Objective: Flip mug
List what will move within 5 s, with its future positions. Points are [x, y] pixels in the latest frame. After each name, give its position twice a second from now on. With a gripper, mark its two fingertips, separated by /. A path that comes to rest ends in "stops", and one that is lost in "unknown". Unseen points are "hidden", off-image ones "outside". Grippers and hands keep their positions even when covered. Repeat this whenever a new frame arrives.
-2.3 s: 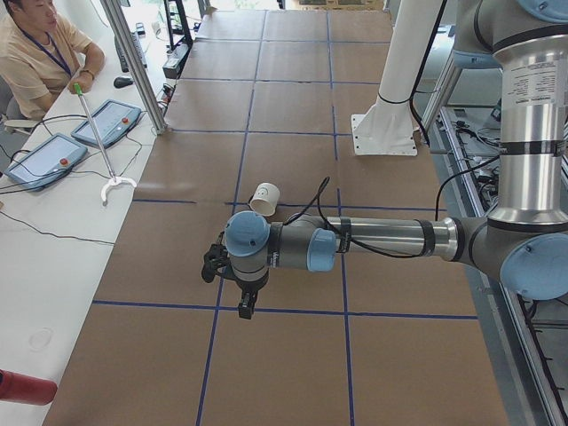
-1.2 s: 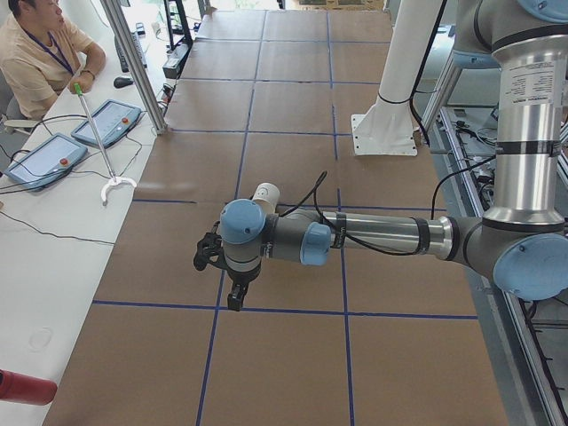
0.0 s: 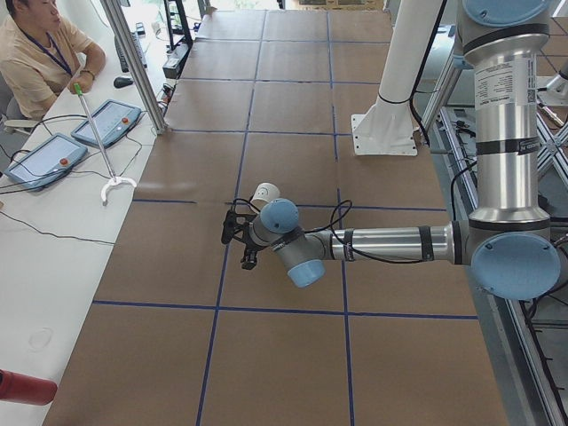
white mug with black handle: [264, 199] [264, 199] [264, 199] [264, 199] [261, 184] [258, 165] [254, 147] [259, 137] [265, 127] [271, 122] [277, 124]
robot gripper: [247, 268]/[249, 257] [255, 240]/[257, 227] [262, 218]/[263, 204] [264, 211]/[264, 203] [261, 196]/[261, 189] [257, 179]/[258, 172] [253, 162]/[254, 155] [258, 147]/[260, 140] [264, 132]/[266, 126] [271, 121]/[273, 115] [280, 118]/[281, 112]

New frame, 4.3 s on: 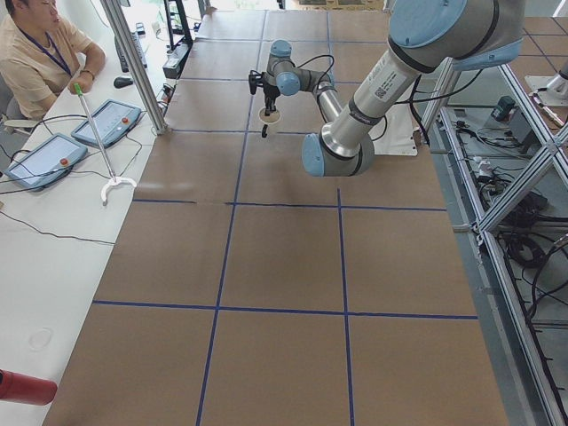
white mug with black handle: [269, 121] [275, 123] [280, 125] hidden hidden hidden [280, 125] stops
robot gripper: [268, 122]/[270, 116] [277, 119]/[279, 113] [276, 125]/[277, 118] [247, 154]/[249, 146] [219, 183]/[221, 174] [224, 245]/[228, 236] [231, 309]/[235, 299] [235, 316]/[239, 306] [238, 319]/[242, 309] stops

